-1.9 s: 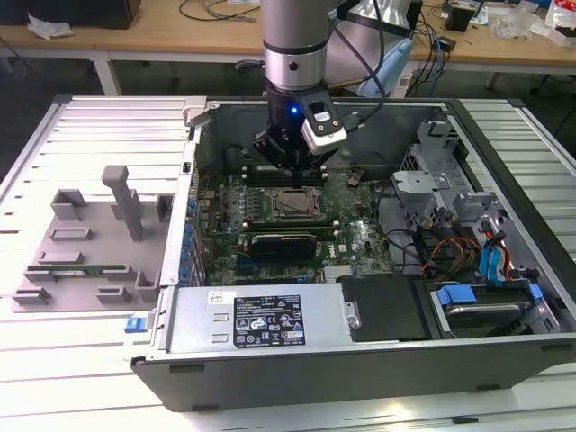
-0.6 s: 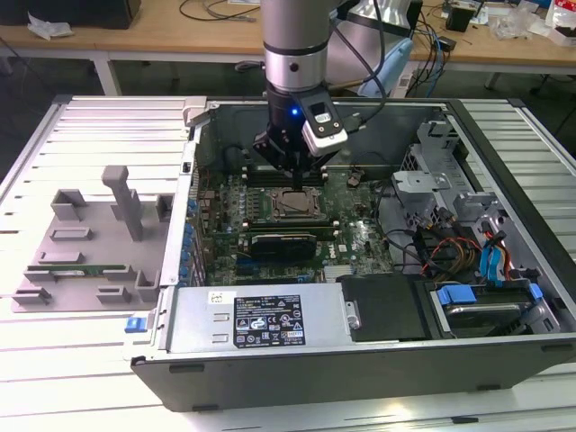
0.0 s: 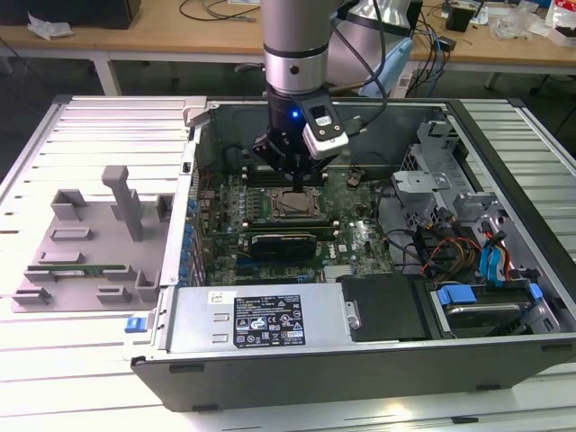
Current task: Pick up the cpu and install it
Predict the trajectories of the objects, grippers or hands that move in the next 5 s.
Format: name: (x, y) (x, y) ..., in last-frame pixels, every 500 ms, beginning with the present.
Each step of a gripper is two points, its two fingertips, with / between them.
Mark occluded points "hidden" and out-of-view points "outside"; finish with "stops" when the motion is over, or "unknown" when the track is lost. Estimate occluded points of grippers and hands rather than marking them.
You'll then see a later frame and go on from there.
gripper: (299, 191)/(299, 191) (300, 195)/(299, 195) (300, 203)/(300, 203) (300, 209)/(300, 209) (299, 212)/(299, 212) (298, 212)/(298, 212) (291, 214)/(291, 214) stops

